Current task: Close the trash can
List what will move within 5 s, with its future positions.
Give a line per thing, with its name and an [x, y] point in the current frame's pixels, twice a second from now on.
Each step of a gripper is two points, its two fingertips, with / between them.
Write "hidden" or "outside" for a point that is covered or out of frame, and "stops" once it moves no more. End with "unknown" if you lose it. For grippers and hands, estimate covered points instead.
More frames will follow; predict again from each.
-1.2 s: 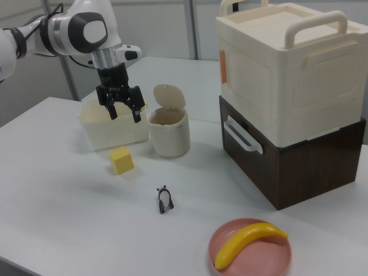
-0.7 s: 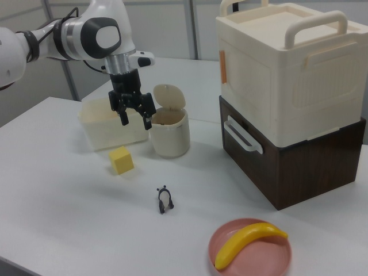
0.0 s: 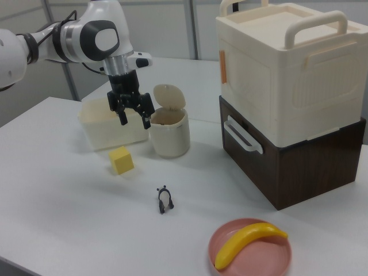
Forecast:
small white trash can with hinged lid: [169, 124] [169, 124] [169, 124] [169, 126] [169, 128] [169, 129] stops
gripper: [148, 127]/[127, 124] [146, 119]/[134, 117] [152, 86]/[151, 86] [163, 68]/[163, 68] [169, 80]/[169, 80] [164, 98]/[164, 98] [164, 113]/[164, 113] [162, 117]/[162, 117] [138, 117]/[129, 115] [132, 112]/[110, 107] [132, 114]/[110, 108]

